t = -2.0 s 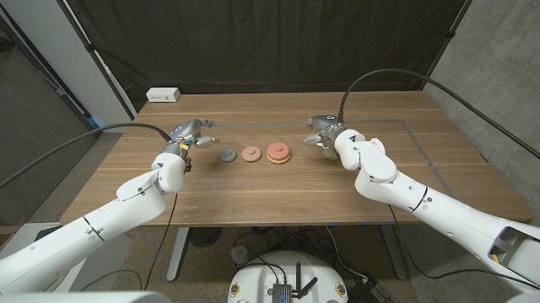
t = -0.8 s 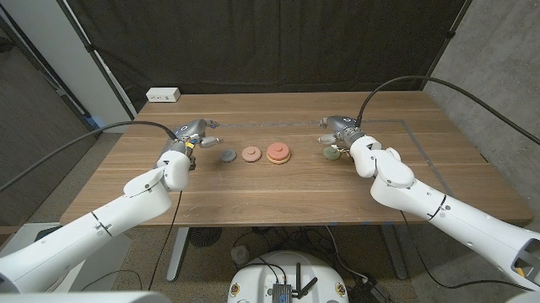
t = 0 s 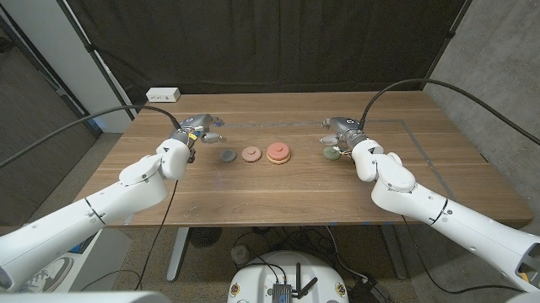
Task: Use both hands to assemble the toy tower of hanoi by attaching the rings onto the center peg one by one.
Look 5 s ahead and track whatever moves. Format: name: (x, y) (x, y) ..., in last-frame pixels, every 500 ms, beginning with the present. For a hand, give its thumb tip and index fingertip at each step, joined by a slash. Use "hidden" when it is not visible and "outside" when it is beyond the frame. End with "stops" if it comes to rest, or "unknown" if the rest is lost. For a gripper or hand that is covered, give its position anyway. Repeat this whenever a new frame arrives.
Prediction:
left robot hand: (225, 139)/(223, 124) (228, 142)/(228, 125) (230, 144)/(234, 127) (235, 148)/(240, 128) (239, 153)/(245, 130) (242, 156)/(249, 133) (244, 158)/(252, 135) (246, 160)/(254, 138) (248, 162)/(255, 140) (249, 164)/(256, 143) (250, 164)/(256, 145)

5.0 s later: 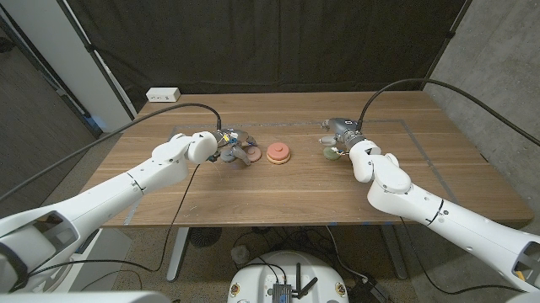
light pink ring: (251, 154) (251, 154) (251, 155) (250, 155) (250, 152) (249, 148) (249, 145) (250, 143) (255, 140) (262, 139) (267, 141)
left robot hand: (250, 164)/(256, 145) (250, 164)/(255, 146) (249, 165)/(254, 147) (247, 164)/(253, 147) (246, 161)/(252, 143) (245, 158)/(252, 139) (245, 154)/(252, 136) (246, 152)/(253, 133) (250, 149)/(258, 131) (257, 148)/(265, 130) (262, 150)/(271, 131)

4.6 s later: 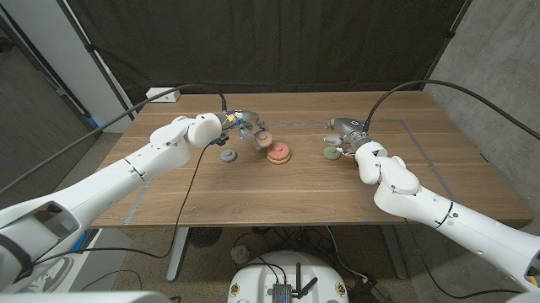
light pink ring: (263, 139) (269, 141) (274, 143) (277, 145) stops
left robot hand: (258, 148)/(267, 130) (263, 150)/(272, 132) (268, 152)/(277, 134) (271, 153)/(280, 136) (272, 155)/(281, 137) (272, 156)/(282, 139) (272, 156)/(282, 139) (272, 156)/(282, 138) (271, 156)/(281, 138) (270, 155)/(279, 137) (264, 154)/(271, 134)

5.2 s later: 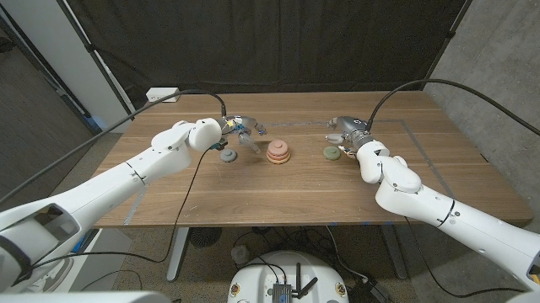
left robot hand: (260, 153)/(266, 133) (251, 151)/(256, 133) (246, 152)/(248, 135) (235, 150)/(237, 134) (229, 148)/(230, 131) (229, 147)/(229, 130) (229, 147)/(228, 130) stops

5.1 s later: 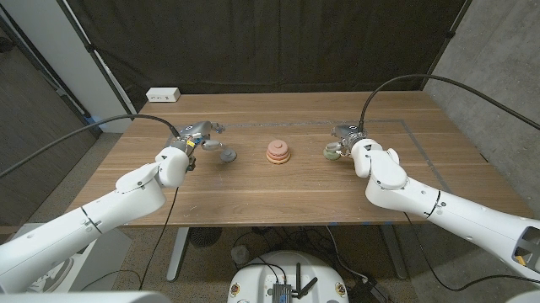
right robot hand: (325, 148)/(332, 133) (325, 151)/(333, 136) (325, 155)/(333, 139) stops

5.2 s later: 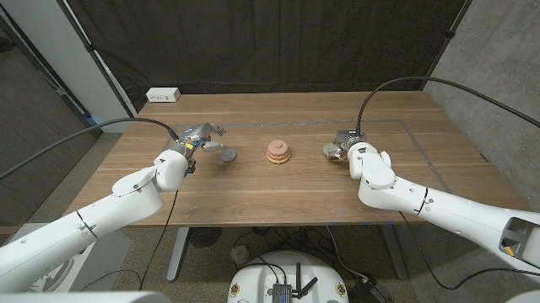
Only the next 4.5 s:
green ring: (331, 150) (330, 146) (328, 142) (323, 140) (317, 138) (308, 136) (299, 134) (291, 131) (285, 129) (279, 129)
right robot hand: (326, 157)/(333, 141) (325, 152)/(333, 137) (324, 149)/(331, 134) (320, 146)/(326, 131) (315, 144)/(319, 129) (307, 143)/(310, 128) (299, 140)/(301, 125) (292, 138)/(292, 123) (286, 136)/(285, 121) (281, 136)/(279, 121)

